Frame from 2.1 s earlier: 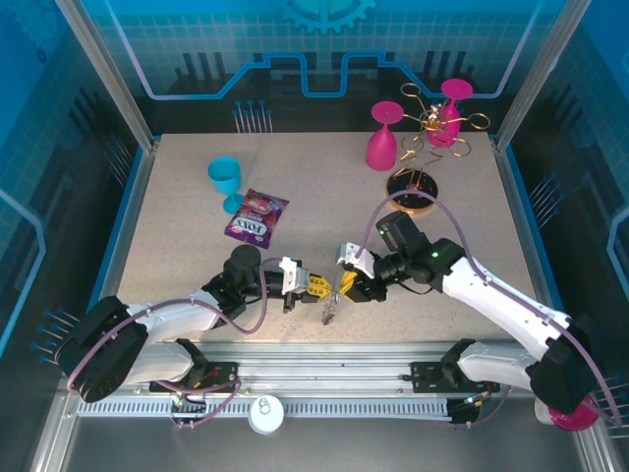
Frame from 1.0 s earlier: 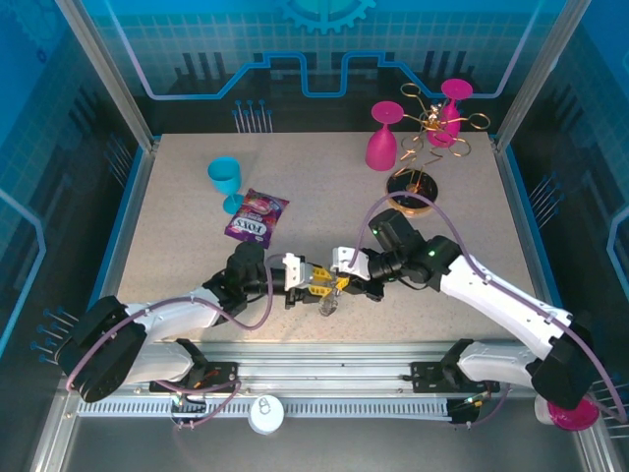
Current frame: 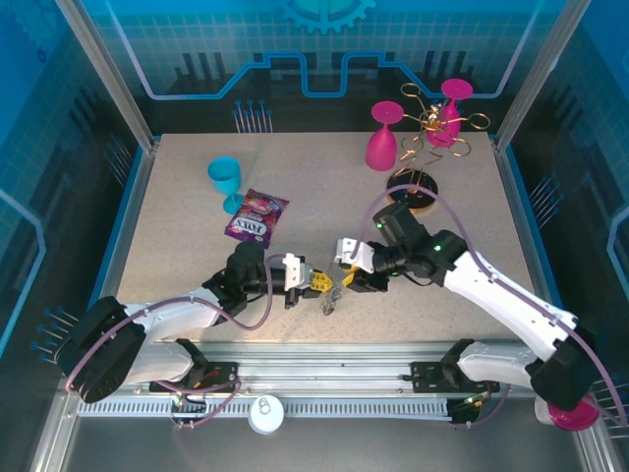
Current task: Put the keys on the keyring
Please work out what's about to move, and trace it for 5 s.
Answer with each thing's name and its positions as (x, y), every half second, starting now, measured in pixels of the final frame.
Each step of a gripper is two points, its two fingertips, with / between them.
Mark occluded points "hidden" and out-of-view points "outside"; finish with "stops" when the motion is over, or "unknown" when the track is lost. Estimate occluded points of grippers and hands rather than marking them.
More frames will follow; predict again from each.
robot's right gripper: (345, 283)/(345, 273) (342, 288)/(342, 281) (339, 288)/(339, 287) (338, 289)/(338, 280) (335, 285)/(335, 284) (339, 286)/(339, 286) (337, 288)/(337, 287) (345, 287)/(345, 277) (337, 281)/(337, 280) stops

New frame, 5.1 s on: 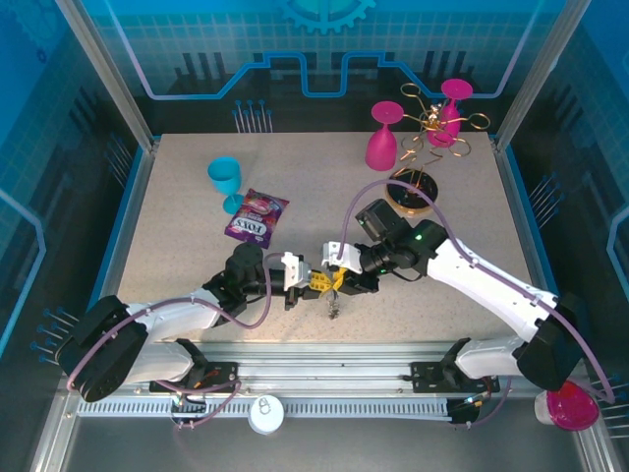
robot's left gripper: (332, 285)/(332, 286) (333, 280)/(333, 281) (333, 281)/(333, 281) (332, 281)/(332, 281) (332, 280)/(332, 281) (331, 279)/(331, 280) (333, 278)/(333, 284) (332, 283)/(332, 283) (332, 274)/(332, 274) stops

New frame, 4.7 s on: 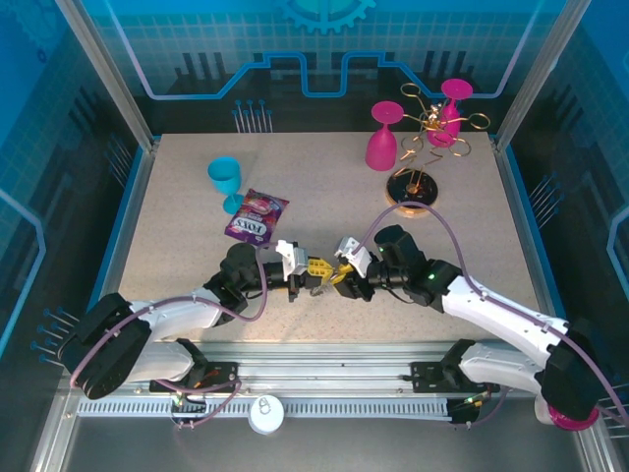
robot's right gripper: (333, 283)/(336, 275) (338, 280)/(343, 269) (341, 279)/(345, 270) (341, 273)/(343, 269) (336, 275)/(336, 274) (331, 286)/(331, 285) (339, 281)/(342, 275) (339, 277)/(340, 273) (336, 277)/(336, 276) (333, 281)/(336, 272) (339, 290)/(344, 278)

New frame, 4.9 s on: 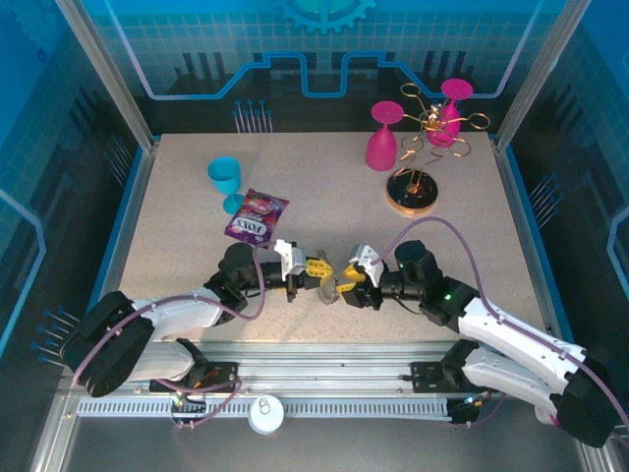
large metal keyring plate with small rings: (327, 276) (334, 284) (331, 278) (332, 279) (332, 280) (331, 283) (332, 286) (335, 282) (326, 266) (297, 257) (314, 260)
robot's left gripper: (332, 271)/(332, 271) (332, 270)/(332, 271) (332, 270)/(332, 271) (332, 270)/(332, 271) (332, 270)/(332, 271) (332, 270)/(332, 271) (332, 270)/(332, 271) (331, 261)/(333, 278) (281, 221)/(305, 247) (218, 232)/(255, 233) (209, 237)/(247, 235)
robot's right gripper: (338, 288)/(343, 276) (345, 288)/(351, 275) (351, 282)/(358, 270) (336, 292)/(343, 278) (330, 289)/(336, 275) (340, 276)/(341, 275) (345, 274)/(346, 274) (351, 271)/(351, 271) (332, 253)/(333, 252) (320, 249)/(320, 249) (369, 271)/(369, 270)

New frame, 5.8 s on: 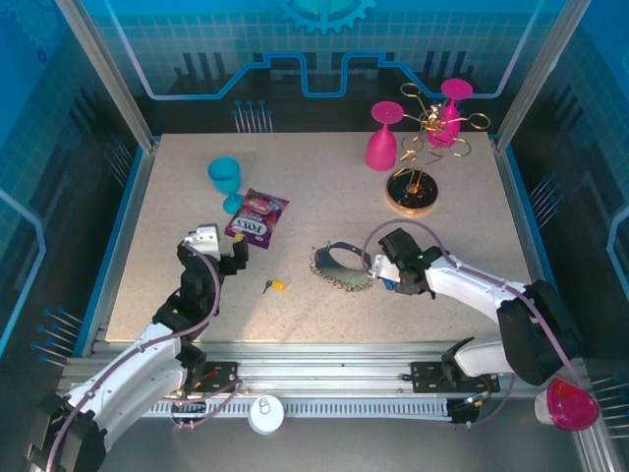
large metal keyring plate with small rings: (342, 265) (342, 265) (342, 265) (342, 265) (342, 265) (342, 265) (342, 265) (338, 263) (305, 259) (309, 262) (313, 265)
key with blue tag: (389, 281) (390, 279) (390, 279) (390, 279) (390, 279) (390, 279) (390, 279) (385, 276) (325, 263) (320, 265) (316, 266)
robot's left gripper: (197, 238)/(236, 235) (196, 235)/(234, 233) (215, 242)/(246, 234) (222, 256)/(249, 240) (220, 258)/(246, 241) (220, 257)/(246, 241) (219, 257)/(246, 241) (230, 239)/(257, 236) (258, 222)/(277, 236) (278, 217)/(289, 236) (297, 238)/(299, 256)
robot's right gripper: (410, 280)/(413, 265) (387, 238)/(402, 228) (340, 246)/(351, 243) (311, 251)/(319, 246) (325, 244)/(335, 241) (328, 248)/(333, 247) (329, 245)/(329, 245) (322, 243)/(322, 243) (315, 248)/(315, 248) (314, 253)/(314, 252) (316, 256)/(316, 255)

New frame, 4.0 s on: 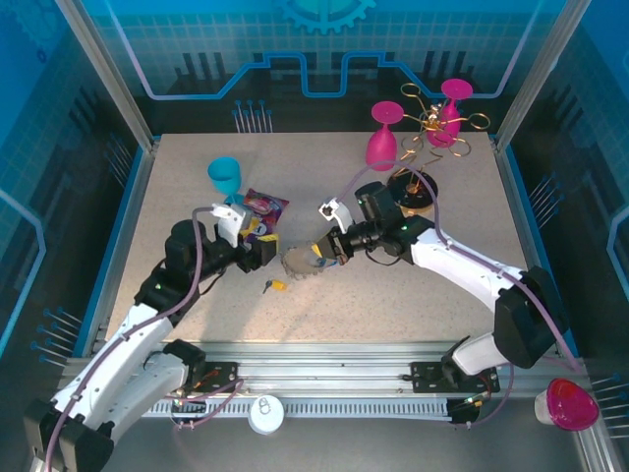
key with blue tag: (325, 263) (320, 265) (316, 266) (313, 268) (313, 267) hidden hidden hidden (307, 271) (308, 271) (314, 271)
robot's left gripper: (259, 222)/(278, 236) (279, 217)/(290, 236) (297, 238)/(299, 257) (307, 244)/(307, 258) (308, 256)/(308, 256) (306, 255)/(306, 255) (309, 244)/(309, 244) stops
robot's right gripper: (314, 248)/(315, 248) (314, 253)/(314, 253) (316, 256)/(316, 255) (313, 255)/(313, 255) (313, 257)/(313, 256) (326, 271)/(331, 257) (315, 263)/(318, 252) (316, 256)/(318, 248) (313, 255)/(314, 250) (313, 254)/(315, 247) (317, 258)/(319, 250)

